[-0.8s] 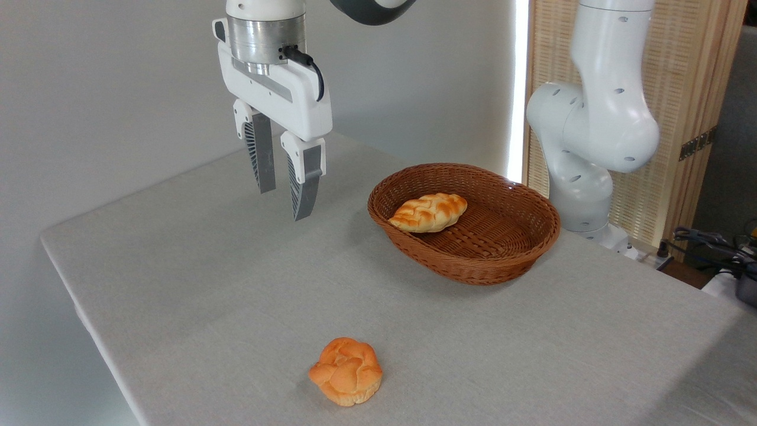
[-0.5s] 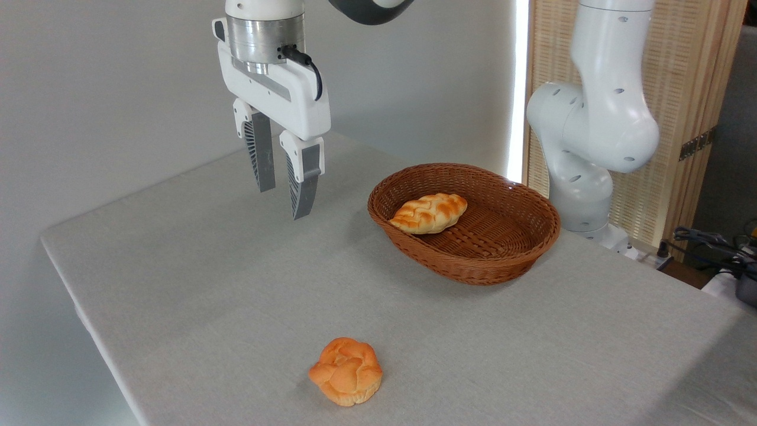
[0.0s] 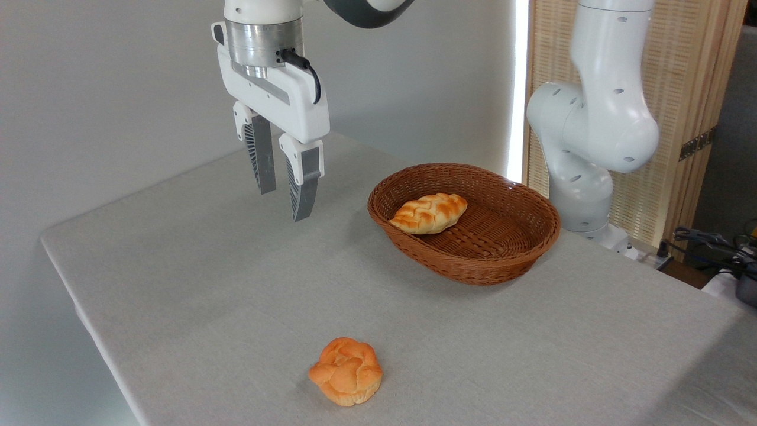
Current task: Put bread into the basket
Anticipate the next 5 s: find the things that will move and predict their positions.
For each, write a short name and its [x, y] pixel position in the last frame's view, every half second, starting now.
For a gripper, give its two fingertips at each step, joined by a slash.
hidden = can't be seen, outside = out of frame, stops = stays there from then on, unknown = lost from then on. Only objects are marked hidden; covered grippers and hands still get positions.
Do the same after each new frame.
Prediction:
white robot gripper with grey fingers: [267, 192]/[302, 219] [273, 208]/[307, 235] [274, 211]/[307, 238] [273, 209]/[307, 237] [278, 238]/[315, 267] [283, 266]/[322, 297] [306, 306]/[347, 340] [325, 331]/[365, 367] [331, 342]/[369, 376] [335, 349]/[366, 376] [338, 353]/[360, 370]

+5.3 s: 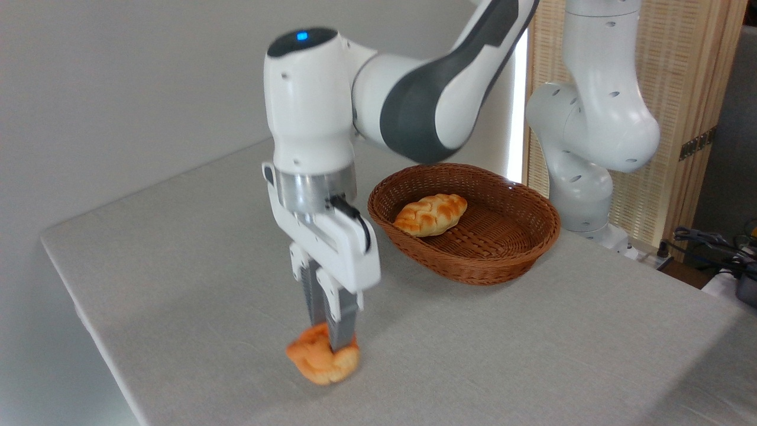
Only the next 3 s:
round orange bread roll: [324, 353] [347, 261] [384, 209] [405, 200] [415, 202] stops
white robot gripper with grey fingers: [321, 331]/[341, 349] [343, 242]/[362, 258] [378, 192]/[397, 209] [400, 185]/[415, 198] [413, 188]/[427, 200] [367, 175]/[388, 196] [321, 161]/[347, 192]

